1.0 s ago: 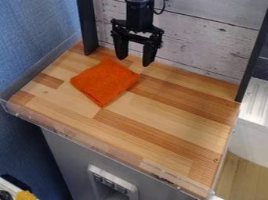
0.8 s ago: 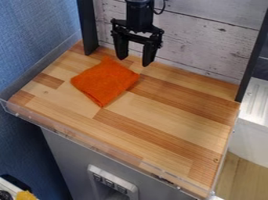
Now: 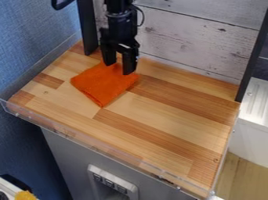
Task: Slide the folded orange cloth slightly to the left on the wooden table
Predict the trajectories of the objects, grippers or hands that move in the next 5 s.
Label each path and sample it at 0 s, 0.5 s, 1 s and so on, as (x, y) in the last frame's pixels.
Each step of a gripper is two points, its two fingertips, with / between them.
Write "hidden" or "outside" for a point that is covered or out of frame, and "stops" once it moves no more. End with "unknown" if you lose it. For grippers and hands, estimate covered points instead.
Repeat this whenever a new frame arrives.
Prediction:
folded orange cloth: (105, 81) (105, 81) (105, 81) (105, 81) (105, 81) (104, 81) (102, 81) (93, 77) (88, 74) stops
black robot gripper: (110, 65)/(127, 74) (99, 63)/(110, 73) (97, 61)/(98, 68) (100, 67)/(98, 73) (103, 73)/(104, 76) (108, 79)/(110, 82) (105, 84)/(107, 86) (95, 78)/(97, 81) (83, 73)/(87, 75) (70, 67)/(82, 69) (61, 53)/(82, 58)

